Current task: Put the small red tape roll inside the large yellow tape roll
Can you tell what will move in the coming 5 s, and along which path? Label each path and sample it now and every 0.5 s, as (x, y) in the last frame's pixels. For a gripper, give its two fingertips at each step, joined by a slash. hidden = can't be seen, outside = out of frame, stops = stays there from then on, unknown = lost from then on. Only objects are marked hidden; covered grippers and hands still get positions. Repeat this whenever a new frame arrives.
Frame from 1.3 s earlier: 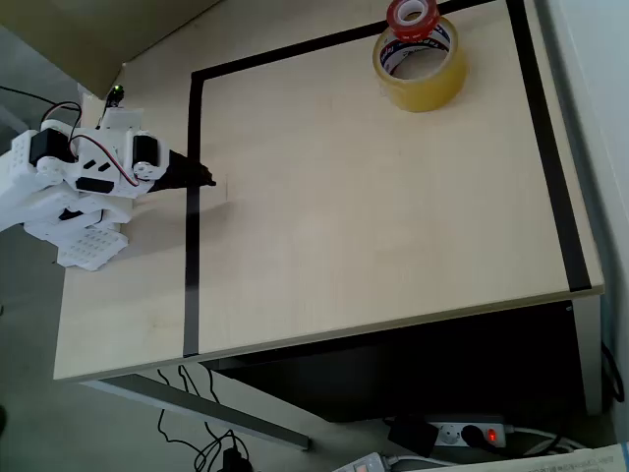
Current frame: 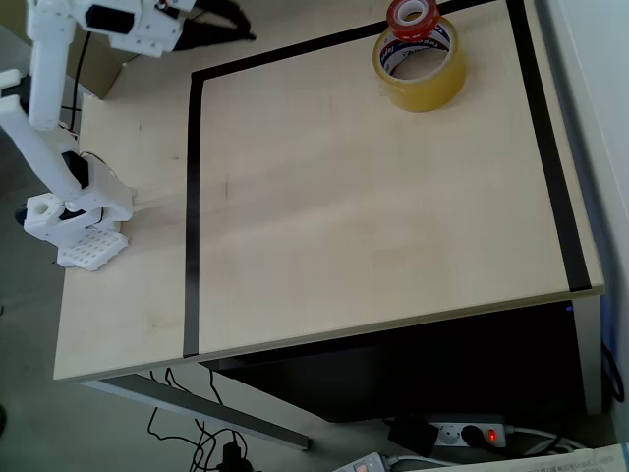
small red tape roll: (413, 17) (413, 17) (413, 17) (413, 17) (413, 17) (414, 17) (415, 18) (415, 22) (416, 28) (420, 43) (426, 51)
gripper: (255, 32)/(255, 32) (329, 2)/(329, 2) outside outside (400, 10)/(400, 10) (405, 18)/(405, 18) (406, 17)/(406, 17) (406, 21)/(406, 21) (411, 43)/(411, 43) (412, 50)/(412, 50) (367, 94)/(367, 94)

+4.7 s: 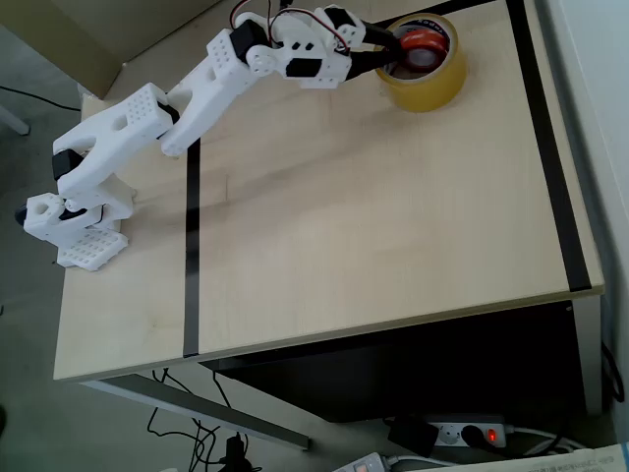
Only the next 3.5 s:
gripper: (404, 58)/(404, 57) (341, 91)/(341, 91) (260, 43)/(260, 43) (267, 171)/(267, 171) (217, 181)/(217, 181) (193, 184)/(193, 184) (191, 168)/(191, 168) (199, 173)/(204, 166)

